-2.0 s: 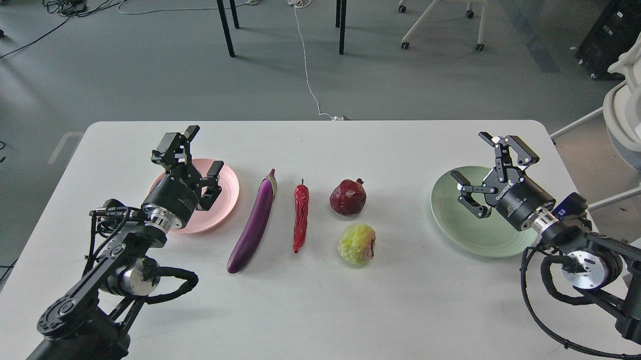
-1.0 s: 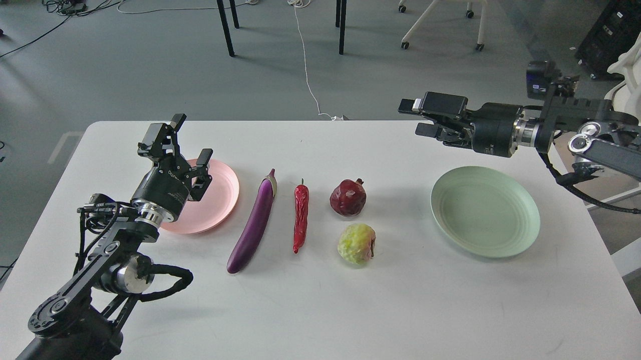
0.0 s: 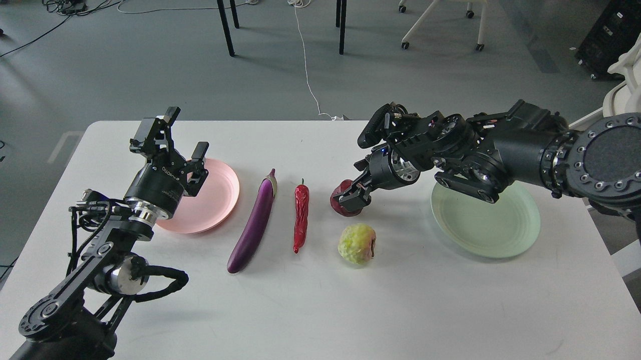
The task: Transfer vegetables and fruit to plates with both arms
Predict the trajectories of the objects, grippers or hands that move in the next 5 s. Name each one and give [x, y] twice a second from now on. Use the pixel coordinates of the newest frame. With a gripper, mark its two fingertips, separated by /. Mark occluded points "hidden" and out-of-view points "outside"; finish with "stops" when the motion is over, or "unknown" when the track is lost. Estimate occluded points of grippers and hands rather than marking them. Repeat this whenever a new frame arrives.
dark red pomegranate: [348, 198] [348, 198] [348, 198] [357, 187] [405, 142] [453, 161] [487, 177] [478, 181] hidden hidden hidden
bumpy yellow-green fruit: [357, 244] [357, 244] [357, 244] [357, 244] [357, 244] [357, 244] [357, 244] [357, 244] [357, 244] [359, 236] [367, 215]
robot's right gripper: [337, 199]/[357, 171] [341, 207]/[358, 178] [340, 208]/[355, 183] [344, 203]/[352, 190] [411, 136]/[424, 123] [479, 170]/[494, 157] [481, 185]/[508, 163] [437, 168]/[462, 144] [363, 223]/[381, 195] [345, 248]/[359, 214] [343, 257]/[352, 230]

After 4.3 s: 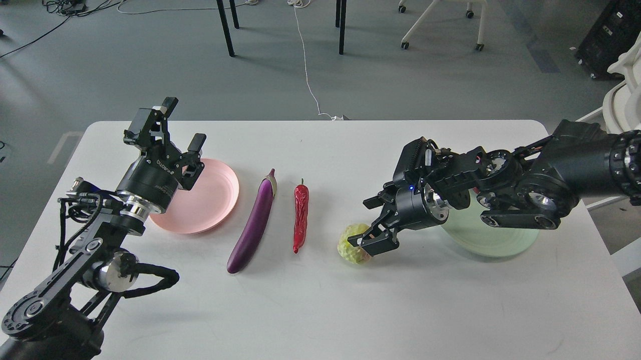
bumpy yellow-green fruit: [357, 244] [364, 223] [372, 202] [404, 171] [447, 188] [471, 205] stops
robot's left gripper: [172, 98]/[201, 132] [168, 98]/[198, 131] [165, 99]/[195, 131] [166, 99]/[196, 132] [169, 100]/[198, 133] [169, 100]/[198, 132] [164, 96]/[193, 130] [182, 97]/[204, 131] [280, 118]/[264, 130] [335, 179]/[308, 162] [322, 195]/[295, 177]
robot's right gripper: [351, 243]/[365, 209] [345, 254]/[356, 220] [344, 253]/[349, 238] [395, 172]/[404, 157] [464, 199]/[476, 183] [466, 211]/[488, 183] [431, 160]/[457, 150] [485, 88]/[465, 129] [513, 113]/[484, 151] [525, 107]/[493, 144] [528, 106]/[496, 143]

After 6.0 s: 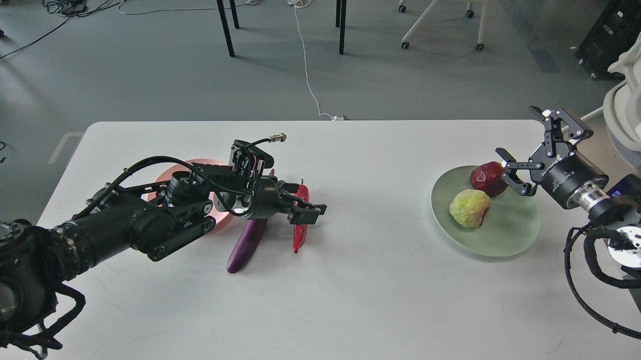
red chili pepper: [301, 216] [301, 216] [301, 216] [303, 211] [310, 195] [276, 176] [234, 185] [192, 194] [181, 196] stops
robot's left gripper: [323, 208]/[297, 190] [319, 212]/[293, 195] [314, 212]/[291, 198] [307, 207]/[302, 204] [328, 205]/[324, 202] [278, 166]/[274, 164] [197, 172]/[189, 170] [202, 176]/[177, 169] [278, 193]/[253, 176] [272, 231]/[249, 213] [269, 231]/[245, 214]

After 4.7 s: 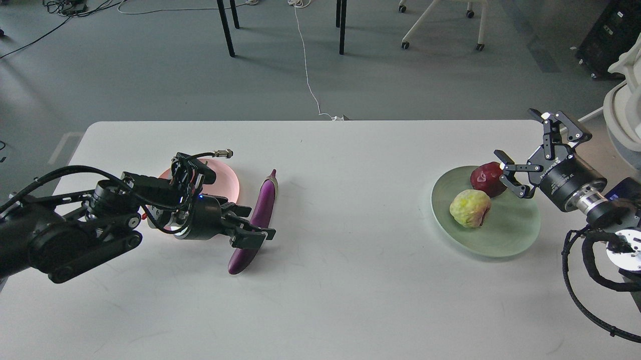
purple eggplant: [256, 224] [256, 224] [256, 224] [267, 221] [248, 178] [207, 192] [204, 200] stops
robot's left gripper: [271, 233]/[248, 214] [270, 232]/[246, 214] [266, 235]/[250, 224] [264, 230]/[261, 228] [247, 182]/[243, 180] [208, 197]/[199, 195] [209, 193]/[181, 188] [231, 65]/[219, 87] [177, 64]/[198, 100] [186, 99]/[212, 133] unknown
robot's right gripper: [530, 111]/[498, 149] [530, 111]/[498, 149] [530, 112]/[497, 149] [530, 112]/[497, 149] [529, 115]/[496, 152] [528, 118]/[496, 155] [528, 117]/[496, 154] [531, 98]/[497, 137] [516, 104]/[485, 141] [504, 124]/[478, 161] unknown

